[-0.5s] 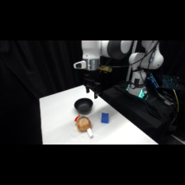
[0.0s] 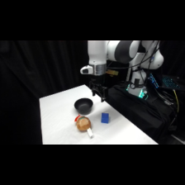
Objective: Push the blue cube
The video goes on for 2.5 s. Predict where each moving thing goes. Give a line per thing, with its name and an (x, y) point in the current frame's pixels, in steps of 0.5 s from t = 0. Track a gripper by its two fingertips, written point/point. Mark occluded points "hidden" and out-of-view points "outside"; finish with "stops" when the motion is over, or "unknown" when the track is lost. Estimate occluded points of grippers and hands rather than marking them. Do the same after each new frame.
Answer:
black robot gripper: (94, 95)/(102, 101) (102, 102)/(107, 105) (105, 108)/(107, 109) (106, 114)/(106, 114) (104, 112)/(106, 113) (103, 108)/(105, 110)

